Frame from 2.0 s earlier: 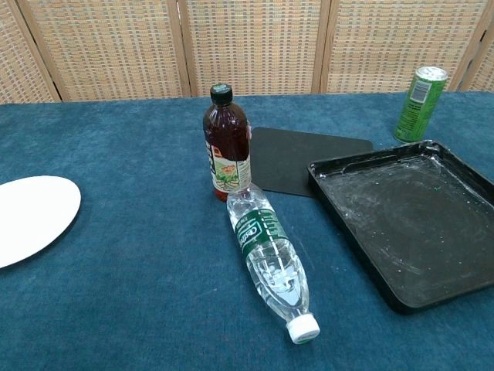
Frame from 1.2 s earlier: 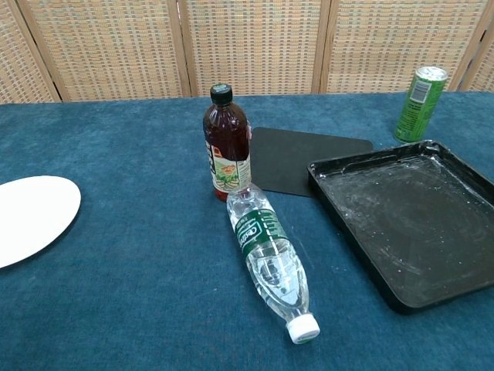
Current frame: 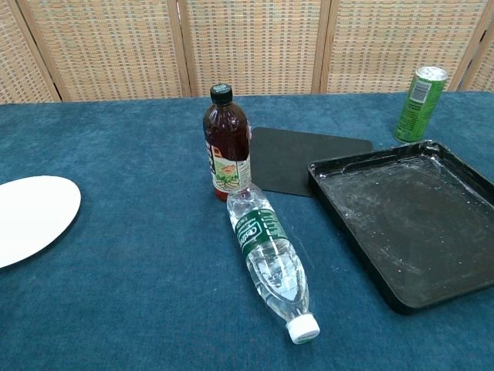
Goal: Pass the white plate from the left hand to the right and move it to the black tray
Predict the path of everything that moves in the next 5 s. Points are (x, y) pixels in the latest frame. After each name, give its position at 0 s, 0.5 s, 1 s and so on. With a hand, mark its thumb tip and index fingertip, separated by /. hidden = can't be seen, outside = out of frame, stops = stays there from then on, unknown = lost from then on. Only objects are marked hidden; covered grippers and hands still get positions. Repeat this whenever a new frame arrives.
white plate: (11, 223) (11, 206) (16, 180) (55, 154) (130, 161) (194, 185) (198, 240) (141, 277) (144, 288) stops
left hand: outside outside outside outside (66, 136)/(80, 130) (132, 171)/(150, 132) (123, 252)/(161, 143) (43, 219)/(79, 109) (0, 182)/(7, 79) outside outside
right hand: outside outside outside outside outside outside outside outside outside (443, 254)/(365, 171) (326, 345)/(192, 276)

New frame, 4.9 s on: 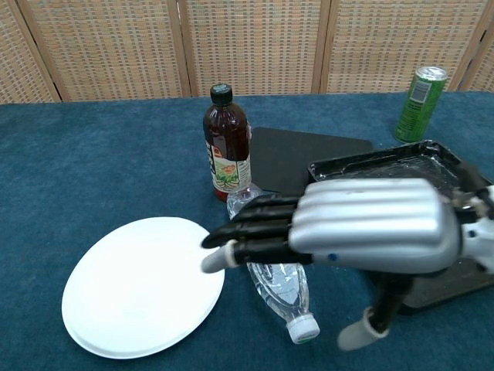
white plate: (144, 288) (144, 288) (144, 288) (144, 288) (132, 280) (121, 271) (119, 220) (167, 65) (338, 28) (442, 89) (450, 163)
right hand: (341, 343)/(204, 267) (266, 353)/(144, 314) (243, 353)/(139, 323) (220, 324)/(134, 288) (188, 294)/(148, 275) (163, 266)/(158, 264) (157, 196)/(152, 193) (181, 29)/(174, 17) outside (492, 116)/(492, 100) (492, 145)/(486, 128)

